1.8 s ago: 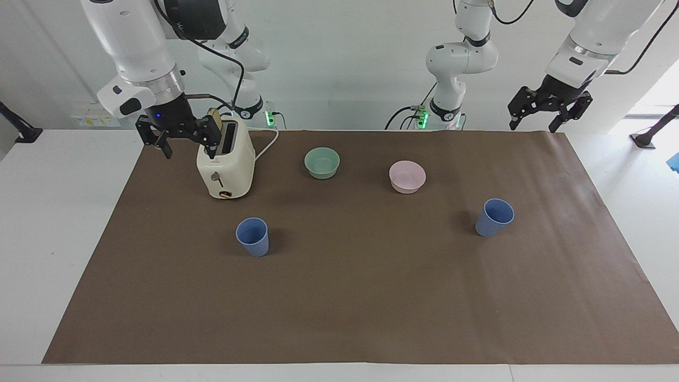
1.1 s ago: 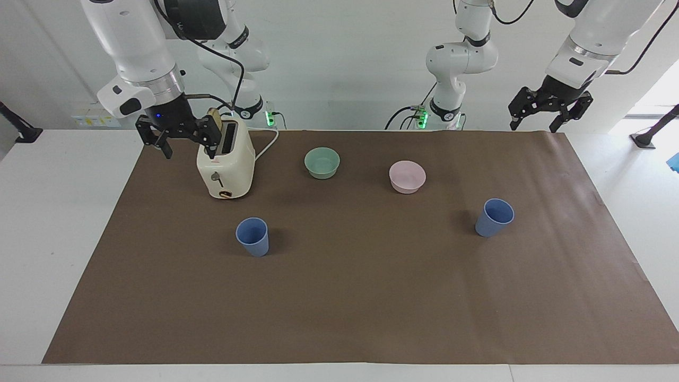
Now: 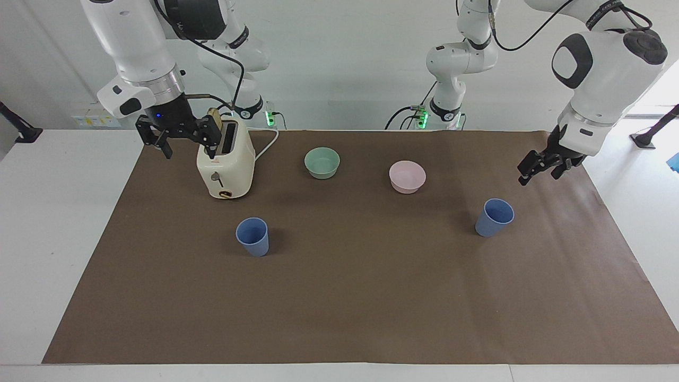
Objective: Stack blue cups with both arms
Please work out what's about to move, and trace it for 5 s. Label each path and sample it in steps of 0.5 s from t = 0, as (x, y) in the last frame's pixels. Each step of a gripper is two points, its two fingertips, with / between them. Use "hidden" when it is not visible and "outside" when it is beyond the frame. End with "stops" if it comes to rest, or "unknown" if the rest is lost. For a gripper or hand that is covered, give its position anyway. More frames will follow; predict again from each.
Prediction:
blue cup: (494, 218) (494, 218) (494, 218) (497, 220) (479, 216) (427, 215) (386, 220) (366, 225) stops
robot's left gripper: (525, 184)/(555, 178) (512, 216)/(536, 207) (503, 217)/(525, 208) (508, 216)/(511, 215) (506, 209)/(507, 208) (438, 204)/(439, 203) (392, 218)/(393, 217) (376, 220)/(377, 220) (375, 221)/(378, 220) (383, 223)/(406, 213) (434, 202)/(464, 194)

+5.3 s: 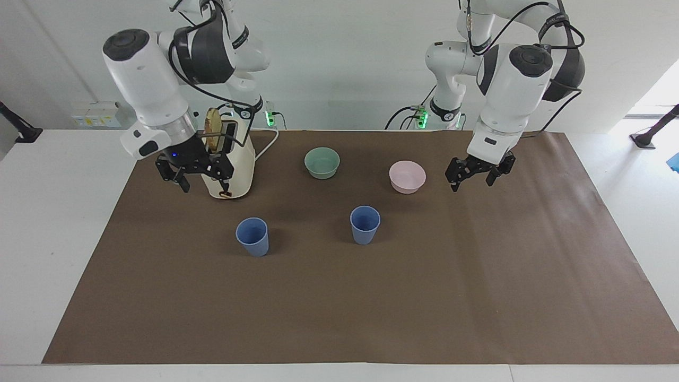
blue cup: (253, 237) (253, 237) (253, 237) (254, 239) (259, 241) (278, 226) (321, 202) (357, 195) (367, 200) (366, 208) (364, 213)
robot's left gripper: (456, 190)/(488, 185) (486, 169)/(522, 171) (503, 139)/(541, 141) (507, 126)/(545, 128) (516, 127)/(555, 130) stops
robot's right gripper: (188, 189)/(225, 188) (206, 227)/(238, 227) (219, 241)/(250, 240) (232, 245)/(251, 244) (242, 246)/(243, 246) (252, 230)/(254, 230) (309, 202)/(311, 202) (347, 196)/(349, 196) (349, 203)/(351, 203) (350, 211)/(352, 211) (349, 216)/(350, 216)

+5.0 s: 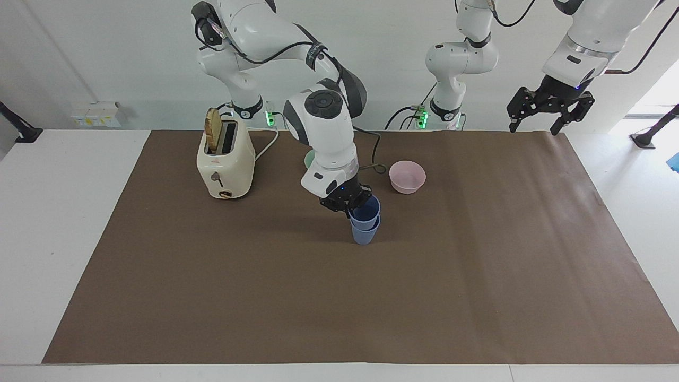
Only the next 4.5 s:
robot's right gripper: (349, 216)/(350, 216) (350, 222)/(351, 222) (346, 222)/(355, 221) (334, 219)/(366, 214) (289, 197)/(325, 195) (224, 176)/(263, 176) (185, 149)/(226, 151) (138, 143)/(181, 145) (124, 142)/(166, 144) (119, 140)/(162, 142)

